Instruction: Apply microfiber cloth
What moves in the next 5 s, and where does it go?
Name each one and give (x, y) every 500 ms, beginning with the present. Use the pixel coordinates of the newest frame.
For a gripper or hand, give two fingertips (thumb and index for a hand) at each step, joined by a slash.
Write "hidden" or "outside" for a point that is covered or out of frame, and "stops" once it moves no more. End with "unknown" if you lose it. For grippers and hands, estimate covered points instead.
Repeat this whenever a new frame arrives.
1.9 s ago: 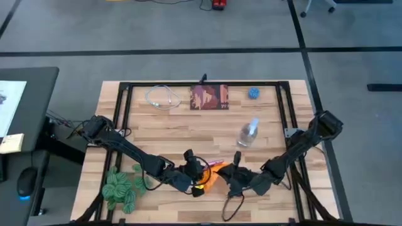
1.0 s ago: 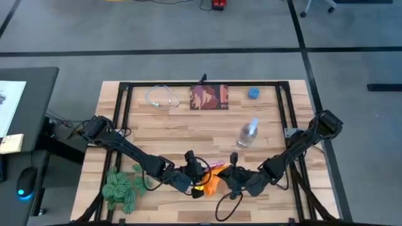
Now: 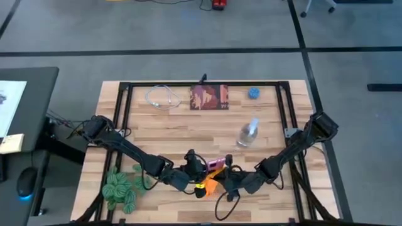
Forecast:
smartphone with pink back: (212, 165) (211, 163) (200, 160) (189, 157) (178, 154) (159, 142) (175, 150) (180, 154) (182, 156) (185, 158) (186, 160)
orange microfiber cloth: (210, 181) (212, 178) (216, 176) (221, 175) (225, 174) (224, 173) (223, 174) (213, 172) (201, 169) (188, 167) (193, 168)
left gripper: (210, 169)/(209, 165) (210, 167)/(209, 163) (200, 164)/(200, 161) (190, 162)/(191, 159) (180, 159)/(182, 158) (159, 143)/(161, 142) (175, 154)/(173, 151) (180, 157)/(178, 154) (182, 158)/(181, 155) (185, 159)/(184, 156) (186, 162)/(185, 158)
right gripper: (211, 179)/(212, 177) (217, 175)/(217, 173) (223, 175)/(223, 173) (228, 175)/(229, 173) (234, 175)/(235, 173) (236, 176)/(236, 174) (230, 177)/(230, 175) (215, 174)/(216, 172) (198, 169)/(199, 167) (182, 164)/(182, 162) (180, 163)/(180, 161)

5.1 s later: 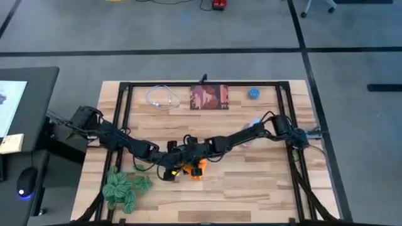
smartphone with pink back: (186, 161) (187, 163) (188, 164) (189, 165) (189, 165) (187, 162) (187, 162) (188, 163) (191, 167) (200, 177) (199, 175)
orange microfiber cloth: (194, 168) (196, 169) (203, 170) (209, 172) (206, 169) (203, 168) (196, 166) (194, 165) (195, 167) (206, 179) (210, 180)
left gripper: (186, 162)/(185, 159) (187, 164)/(187, 161) (188, 164)/(187, 161) (188, 165)/(188, 162) (188, 164)/(188, 161) (186, 160)/(186, 157) (184, 157)/(184, 154) (184, 156)/(184, 153) (183, 155)/(183, 152) (177, 154)/(177, 151) (177, 156)/(177, 152)
right gripper: (180, 163)/(180, 161) (182, 165)/(182, 163) (189, 168)/(189, 166) (196, 170)/(196, 168) (193, 165)/(193, 163) (190, 165)/(190, 163) (182, 162)/(182, 160) (179, 160)/(179, 158) (181, 162)/(181, 160) (192, 175)/(192, 173) (200, 175)/(199, 174)

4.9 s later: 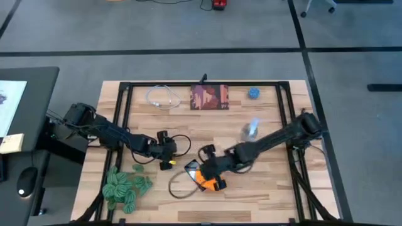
smartphone with pink back: (199, 175) (199, 175) (199, 175) (199, 174) (198, 168) (198, 168) (199, 169) (200, 170) (199, 169) stops
orange microfiber cloth: (209, 179) (215, 183) (212, 184) (209, 183) (205, 178) (206, 181) (208, 185) (210, 188) (213, 186) (219, 185) (242, 188)
left gripper: (177, 154)/(177, 151) (180, 160)/(180, 157) (191, 168)/(192, 165) (193, 169)/(195, 165) (191, 164)/(193, 161) (191, 163)/(193, 160) (192, 164)/(194, 161) (193, 165)/(195, 162) (192, 164)/(194, 161) (192, 163)/(194, 160) (191, 162)/(192, 158)
right gripper: (198, 175)/(197, 173) (208, 176)/(207, 175) (203, 176)/(202, 175) (198, 174)/(197, 172) (194, 165)/(193, 163) (195, 168)/(195, 166) (198, 173)/(197, 171) (200, 177)/(199, 175) (201, 175)/(200, 174) (207, 175)/(206, 173) (231, 183)/(231, 181)

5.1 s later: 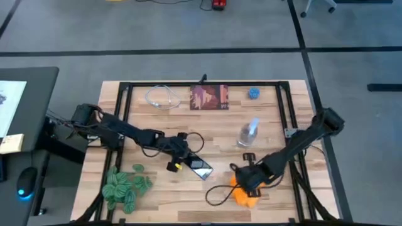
orange microfiber cloth: (246, 188) (247, 181) (247, 178) stops
clear spray bottle: (248, 133) (248, 133) (248, 133) (248, 133) (248, 133) (248, 133) (247, 132) (244, 126) stops
left gripper: (190, 161)/(192, 158) (182, 162)/(183, 155) (183, 171)/(184, 162) (185, 165)/(185, 158) (182, 149)/(180, 143) (171, 146)/(169, 140) (169, 147)/(168, 141) (165, 138)/(164, 132) (160, 133)/(160, 130) stops
right gripper: (236, 184)/(236, 182) (246, 169)/(246, 167) (250, 168)/(251, 166) (248, 172)/(248, 166) (245, 175)/(244, 165) (255, 166)/(250, 151) (252, 159)/(246, 145) (246, 148)/(242, 134) stops

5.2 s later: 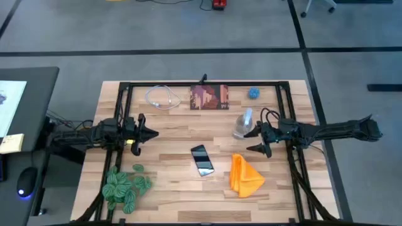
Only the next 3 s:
human hand: outside outside outside outside (1, 186)/(15, 175) (8, 185)/(24, 169) (9, 184)/(26, 169)

